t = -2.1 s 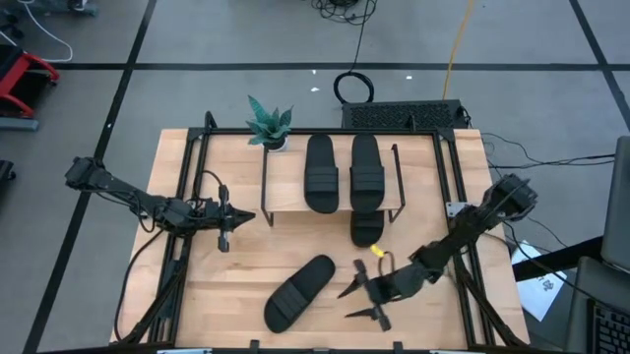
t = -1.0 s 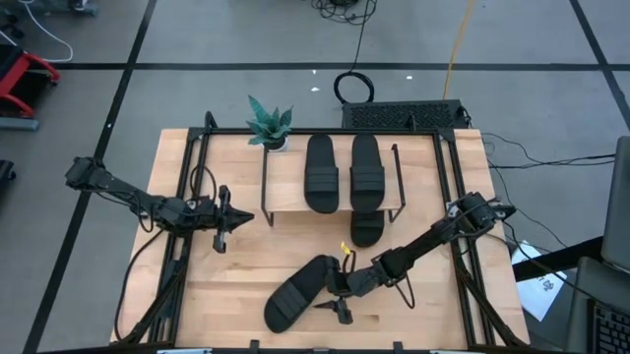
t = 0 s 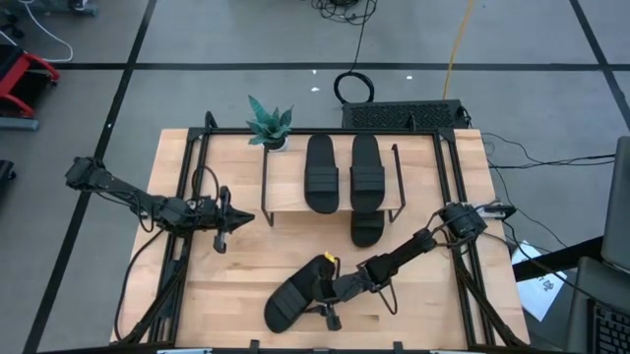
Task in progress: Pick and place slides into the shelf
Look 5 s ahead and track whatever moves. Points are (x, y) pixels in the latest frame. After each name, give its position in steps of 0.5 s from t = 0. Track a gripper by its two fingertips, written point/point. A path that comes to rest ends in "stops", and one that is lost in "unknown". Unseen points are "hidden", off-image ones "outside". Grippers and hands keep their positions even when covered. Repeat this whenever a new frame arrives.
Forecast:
black slide sandal: (299, 293) (310, 294) (318, 289) (319, 280) (318, 276) (314, 276) (311, 275) (307, 271) (306, 266) (306, 254) (305, 242)
robot's left gripper: (254, 217)/(254, 218) (255, 220)/(255, 221) (256, 240)/(255, 241) (282, 265)/(281, 270) (295, 262)/(290, 282) (301, 267)/(299, 282) (303, 269)/(302, 270) (291, 264)/(291, 264) (286, 258)/(286, 258) (302, 251)/(302, 251) (294, 241)/(294, 241)
robot's right gripper: (301, 311)/(299, 301) (305, 314)/(305, 314) (316, 304)/(316, 304) (316, 296)/(316, 295) (314, 293)/(314, 293) (311, 291)/(311, 291) (309, 291)/(309, 290) (312, 297)/(310, 293) (318, 303)/(313, 286) (336, 318)/(330, 300) (355, 324)/(352, 305)

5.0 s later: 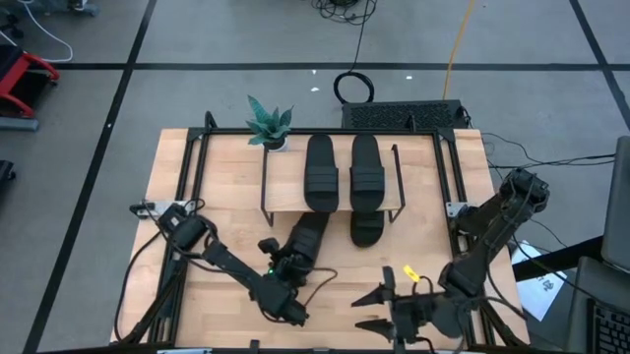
black slide sandal: (305, 242) (310, 229) (313, 219) (314, 220) (315, 220) (316, 220) (316, 220) (316, 218) (317, 211) (318, 206) (318, 206)
robot's left gripper: (294, 241)/(294, 241) (298, 223)/(298, 223) (304, 222)/(304, 222) (305, 225)/(310, 232) (300, 229)/(309, 243) (305, 237)/(309, 250) (317, 281)/(317, 282) (314, 265)/(314, 265) (315, 251)/(315, 251) (318, 254)/(318, 254) (324, 285)/(324, 285)
robot's right gripper: (355, 324)/(352, 305) (360, 323)/(359, 304) (361, 325)/(360, 306) (362, 326)/(360, 307) (362, 326)/(360, 307) (362, 326)/(360, 307) (365, 327)/(363, 310) (367, 318)/(367, 301) (367, 318)/(367, 301) (367, 317)/(367, 300) (348, 302)/(348, 301)

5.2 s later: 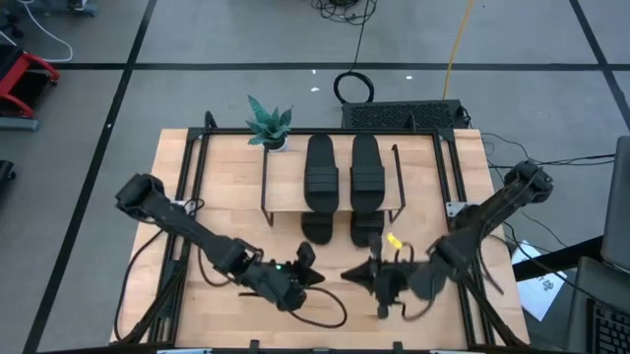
robot's left gripper: (325, 279)/(325, 279) (315, 239)/(315, 239) (267, 215)/(267, 215) (266, 202)/(266, 202) (257, 196)/(257, 196) (252, 209)/(252, 209) (249, 221)/(249, 221) (252, 207)/(252, 207) (247, 212)/(247, 212) stops
robot's right gripper: (343, 277)/(343, 277) (368, 226)/(368, 226) (389, 218)/(389, 218) (383, 197)/(383, 197) (395, 192)/(395, 192) (399, 211)/(399, 211) (404, 214)/(404, 214) (402, 215)/(402, 215) (400, 218)/(400, 218) (399, 223)/(399, 223) (395, 224)/(395, 224)

